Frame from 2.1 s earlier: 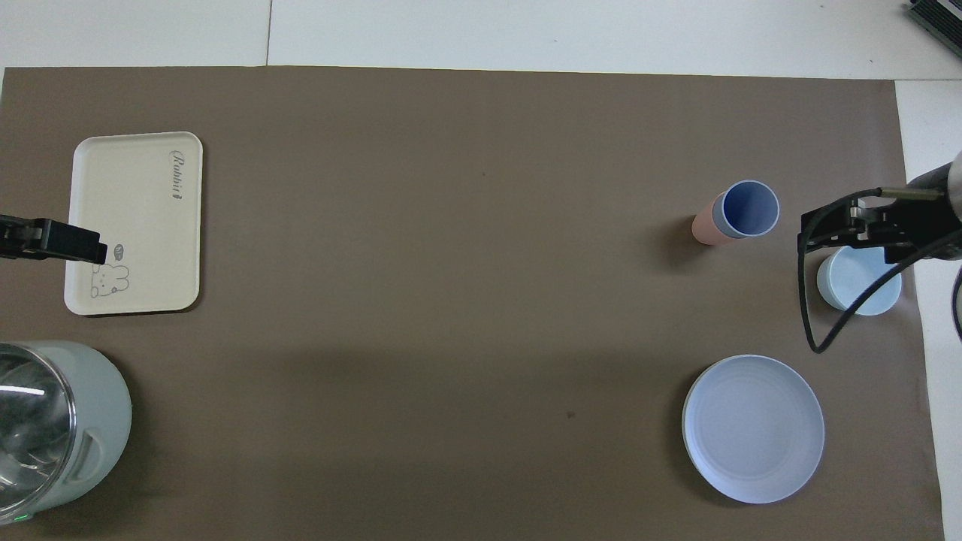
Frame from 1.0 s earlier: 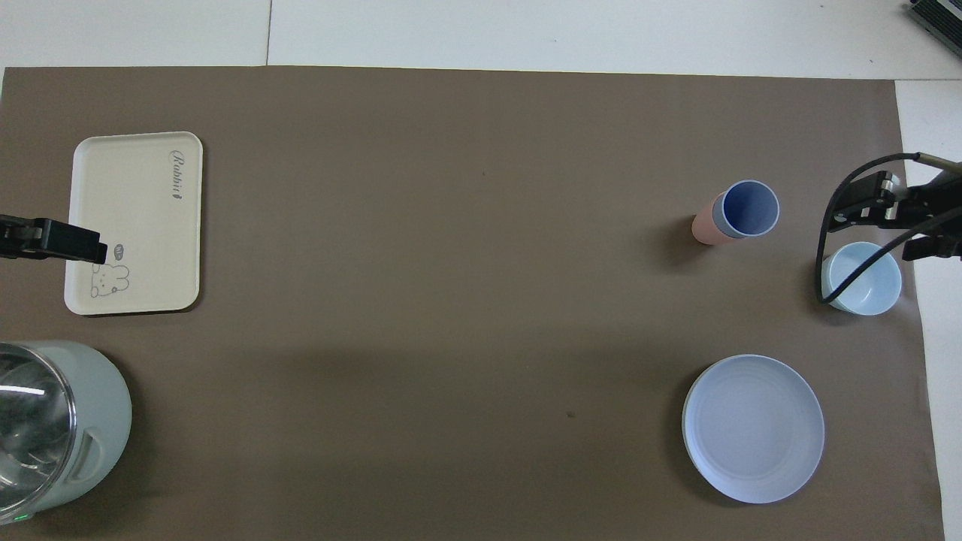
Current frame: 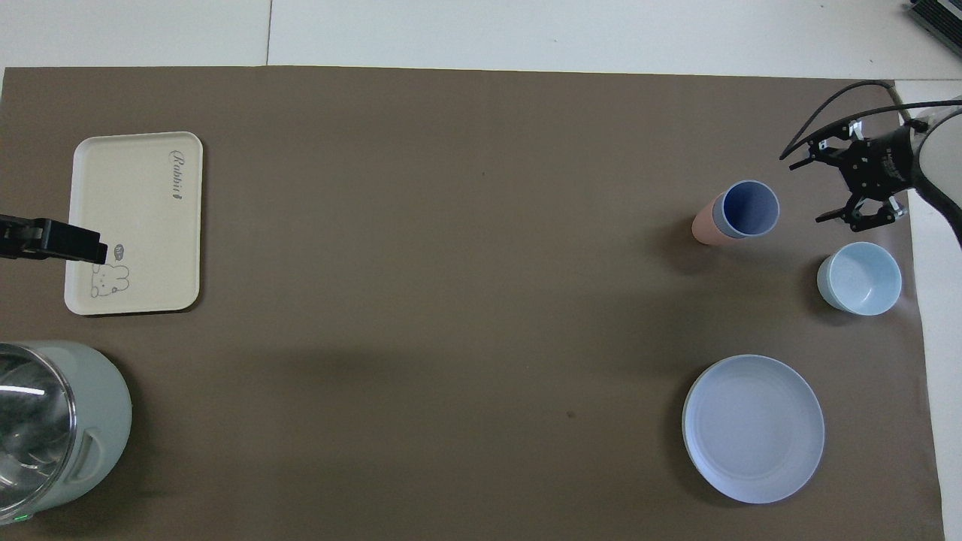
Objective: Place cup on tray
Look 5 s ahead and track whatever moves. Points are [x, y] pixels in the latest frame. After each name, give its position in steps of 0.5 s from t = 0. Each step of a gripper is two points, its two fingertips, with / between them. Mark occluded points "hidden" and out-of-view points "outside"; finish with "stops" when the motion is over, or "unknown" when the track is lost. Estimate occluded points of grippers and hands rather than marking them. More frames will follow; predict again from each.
blue cup: [740, 212] [740, 212] [738, 211] [735, 211] [726, 213] [711, 216] [630, 205] [519, 206] [474, 237] stops
pink cup: [727, 219] [727, 219] [726, 219] [723, 219] [715, 221] [702, 224] [628, 213] [527, 213] [486, 242] stops
robot's left gripper: [97, 252]/[14, 248] [97, 252]/[14, 248] [97, 252]/[14, 248] [97, 252]/[14, 248] [97, 252]/[14, 248] [97, 252]/[14, 248] [97, 252]/[14, 248] [179, 246]/[97, 242] [389, 237]/[325, 263] [456, 250]/[416, 273] [461, 236]/[445, 248]
robot's right gripper: [817, 215]/[792, 167] [779, 218]/[760, 174] [749, 223]/[732, 176] [735, 237]/[719, 188] [721, 245]/[707, 195] [699, 248]/[688, 204] [625, 243]/[611, 196] [524, 245]/[514, 192] [493, 276]/[481, 224] stops

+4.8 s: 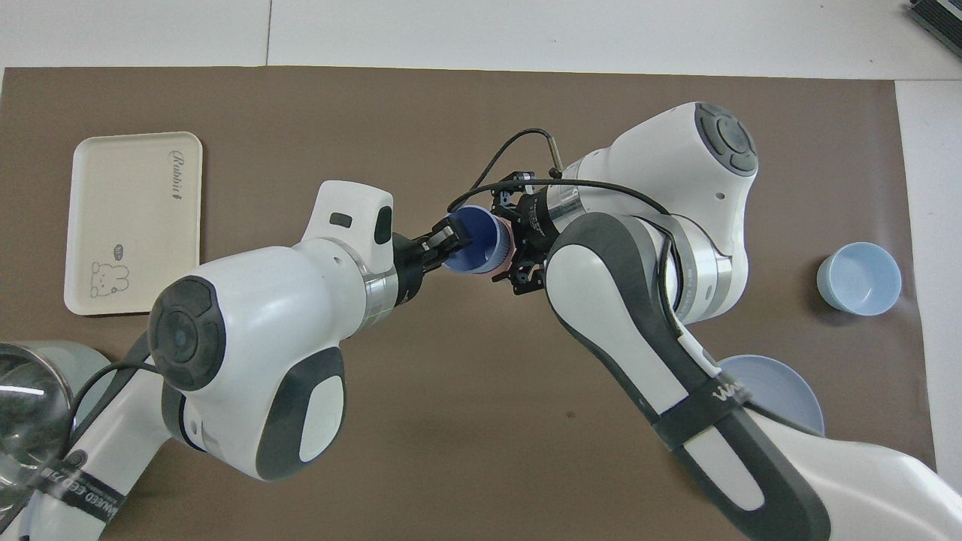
blue cup: [473, 240] [473, 231] [331, 228] [177, 210] [107, 209] [109, 221] stops
pink cup: [486, 243] [491, 235] [516, 215] [607, 200] [697, 204] [726, 220] [727, 225] stops
robot's left gripper: [466, 233]/[436, 255] [452, 239]/[449, 241] [327, 249]/[324, 251] [122, 212]/[119, 213] [70, 207]/[67, 207] [87, 218]/[79, 219] [60, 192]/outside [113, 212]/[37, 204] [127, 237]/[50, 232] [102, 251]/[19, 245] [106, 258]/[22, 251]
robot's right gripper: [497, 274]/[485, 222] [500, 267]/[489, 214] [511, 252]/[503, 198] [595, 227]/[594, 175] [690, 230]/[696, 182] [712, 247]/[717, 202] [711, 249]/[717, 205] [716, 253]/[724, 201] [752, 249]/[758, 194] [791, 268]/[775, 211] [778, 273]/[723, 249]

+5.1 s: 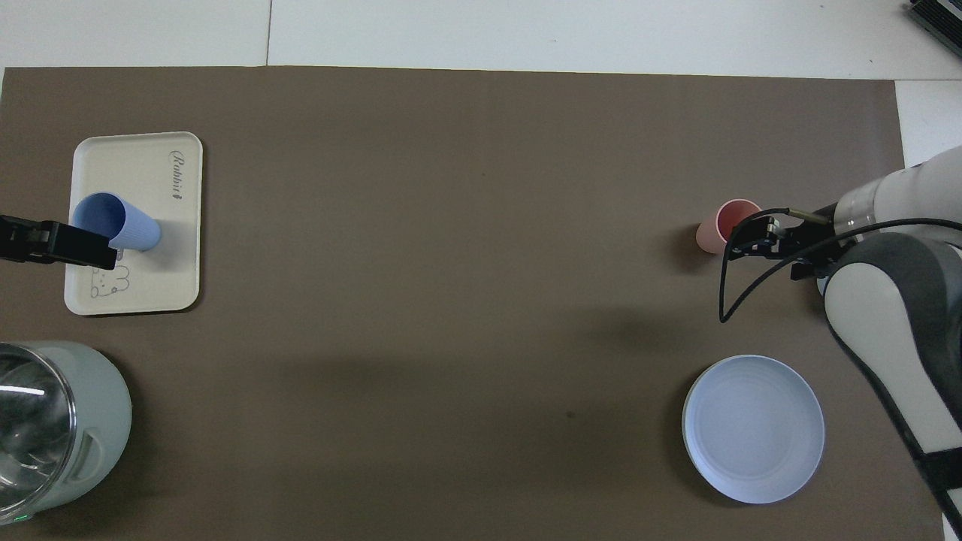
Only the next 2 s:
robot's right gripper: [793, 270]/[733, 253] [868, 257]/[794, 243] [876, 269]/[795, 261] stops

